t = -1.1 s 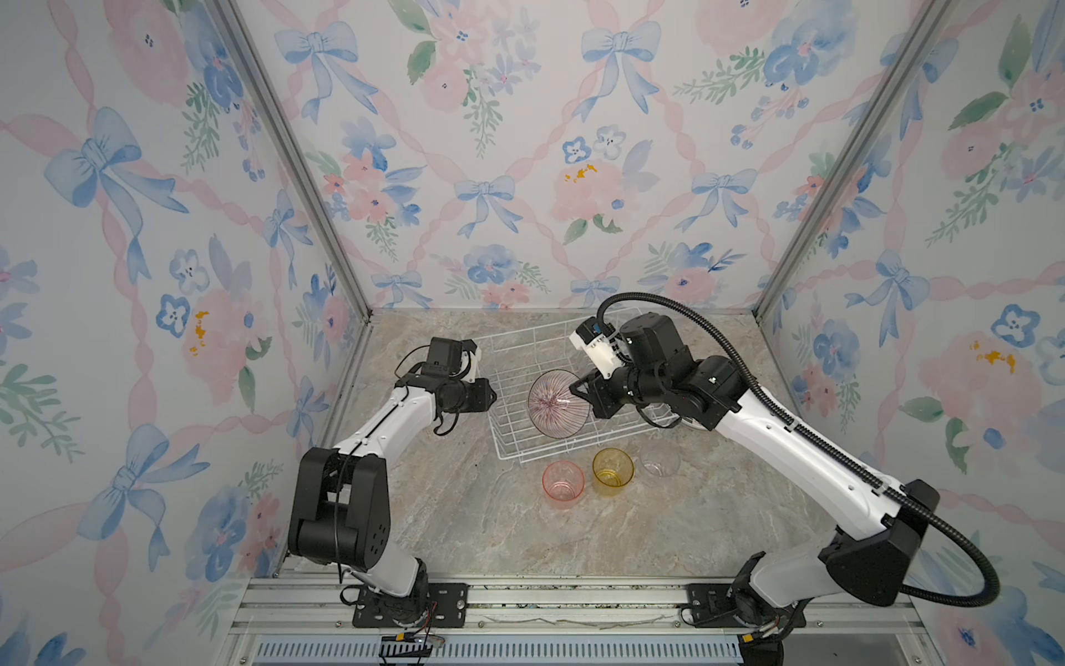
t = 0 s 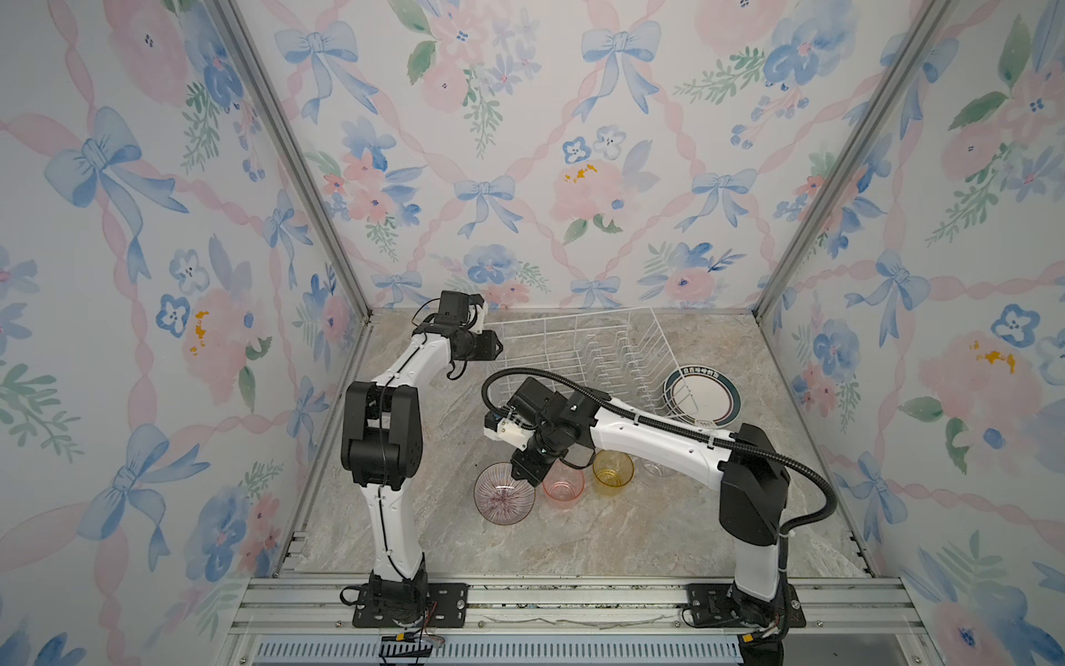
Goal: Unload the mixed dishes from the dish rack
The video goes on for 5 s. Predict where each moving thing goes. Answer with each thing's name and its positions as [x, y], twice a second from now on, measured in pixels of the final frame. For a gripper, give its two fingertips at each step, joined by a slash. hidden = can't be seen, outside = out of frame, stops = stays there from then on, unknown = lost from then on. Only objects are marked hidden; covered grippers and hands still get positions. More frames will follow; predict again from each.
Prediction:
robot's left gripper: [487, 350]/[501, 349] [468, 330]/[492, 329] [456, 337]/[482, 336] [453, 358]/[480, 357] [453, 364]/[479, 362] [446, 365]/[477, 364] [431, 389]/[471, 387] [402, 410]/[445, 403] [411, 415]/[453, 414] [424, 401]/[465, 406] [425, 404]/[465, 409]
robot's right gripper: [514, 477]/[515, 476] [518, 475]/[518, 474] [522, 471]/[522, 470] [517, 469]/[522, 463] [512, 463]/[522, 452] [538, 426]/[548, 412] [702, 365]/[726, 365] [748, 381]/[790, 394] [736, 398]/[783, 413] [709, 418]/[751, 428] [691, 407]/[732, 412]

